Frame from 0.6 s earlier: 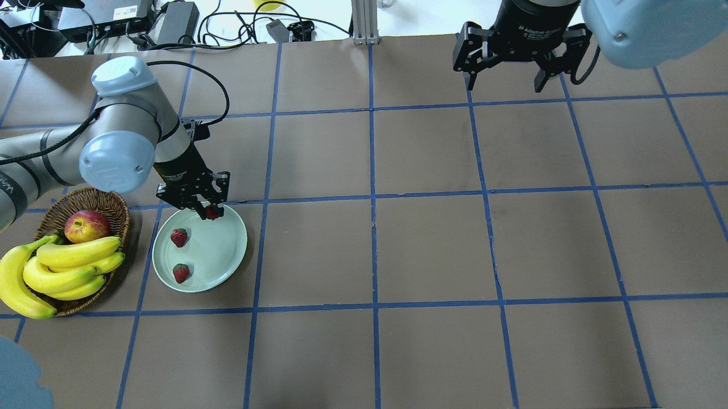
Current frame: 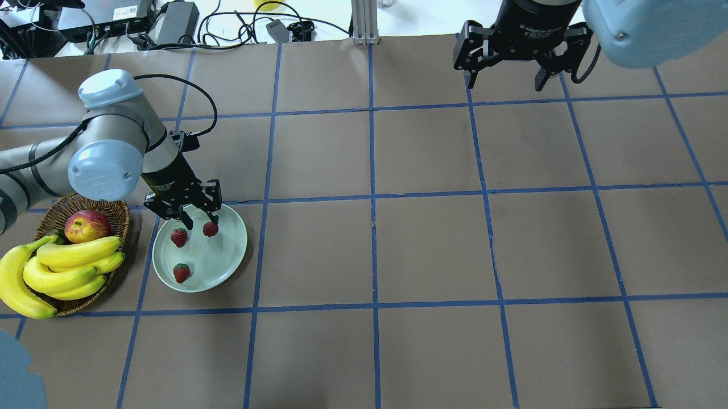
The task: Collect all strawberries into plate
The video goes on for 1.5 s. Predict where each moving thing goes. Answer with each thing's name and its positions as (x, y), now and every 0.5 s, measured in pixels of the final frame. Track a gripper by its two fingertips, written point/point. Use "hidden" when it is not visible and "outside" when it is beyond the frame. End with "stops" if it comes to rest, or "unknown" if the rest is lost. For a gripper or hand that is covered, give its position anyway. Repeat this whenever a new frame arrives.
red strawberry: (210, 228) (203, 245) stops
robot's left gripper: (189, 227)/(217, 221) (172, 205)/(215, 197) (148, 166)/(198, 157) (165, 140)/(220, 136)

